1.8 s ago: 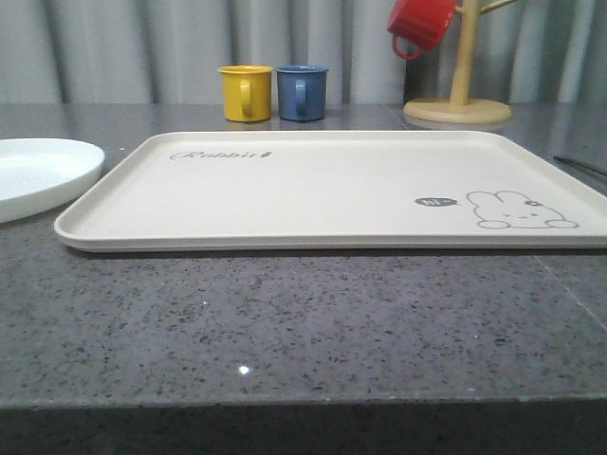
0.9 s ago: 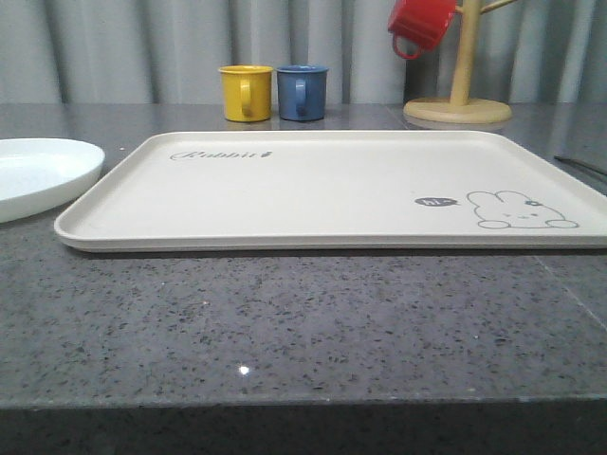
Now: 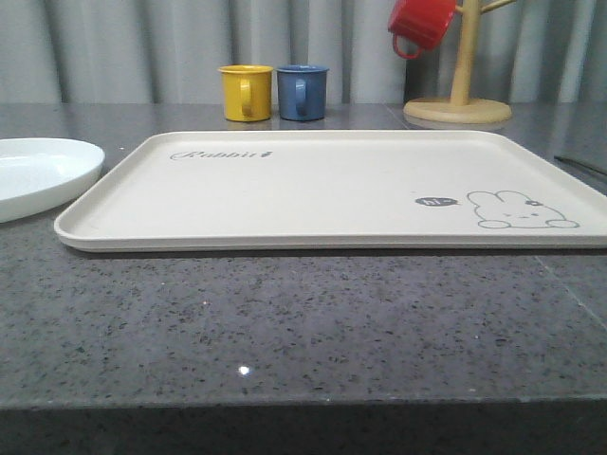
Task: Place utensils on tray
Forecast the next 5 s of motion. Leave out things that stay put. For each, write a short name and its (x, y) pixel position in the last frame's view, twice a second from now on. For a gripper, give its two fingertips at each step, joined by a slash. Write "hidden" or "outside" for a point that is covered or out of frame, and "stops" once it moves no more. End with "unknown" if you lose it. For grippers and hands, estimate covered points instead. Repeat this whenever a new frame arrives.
white plate: (43, 177) (43, 177) (43, 177) (43, 177) (44, 177) (46, 172) (66, 109) (161, 128) (230, 182) stops
left gripper: outside outside outside outside outside outside outside outside (126, 157)/(153, 149) (111, 95)/(161, 83) outside

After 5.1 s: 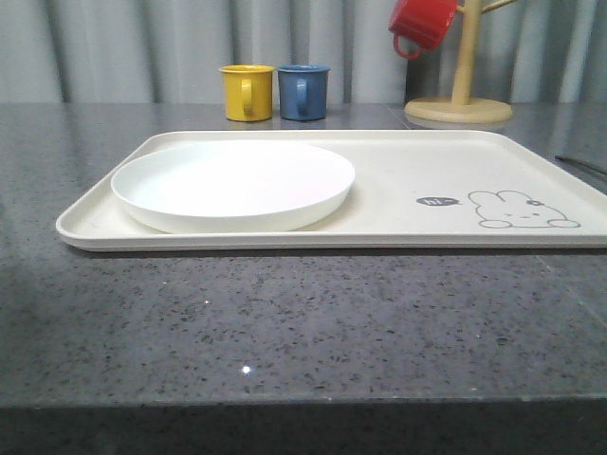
metal fork: (582, 166) (582, 166) (582, 166) (582, 166) (580, 165) (514, 127) (446, 140) (404, 187) stops
right gripper: outside outside outside outside outside outside (420, 136)/(436, 139) (384, 174)/(409, 176) (377, 167)/(414, 171) outside outside

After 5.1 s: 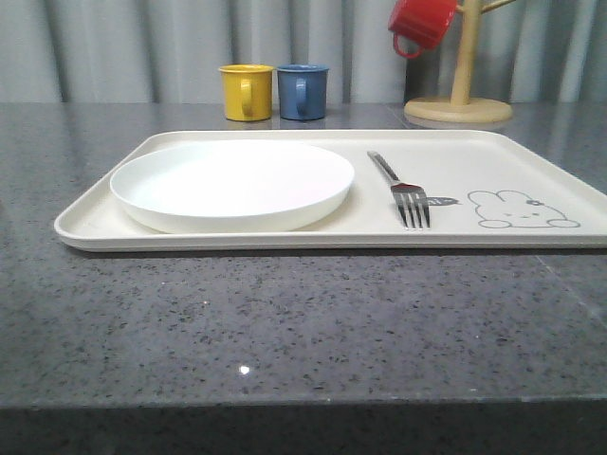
metal chopsticks: hidden hidden hidden (478, 158) (466, 188) (462, 191) stops
metal spoon: hidden hidden hidden hidden hidden hidden hidden hidden hidden (571, 87) (526, 160)
right gripper: outside outside outside (477, 163)/(498, 169) (465, 189)/(485, 193) (512, 135)/(547, 141) outside outside outside (585, 98)/(600, 103) (509, 151)/(524, 154)

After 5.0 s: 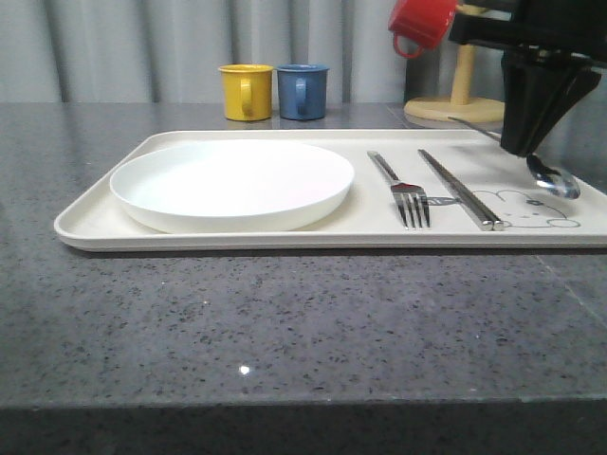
metal spoon: (526, 159) (519, 185) stops

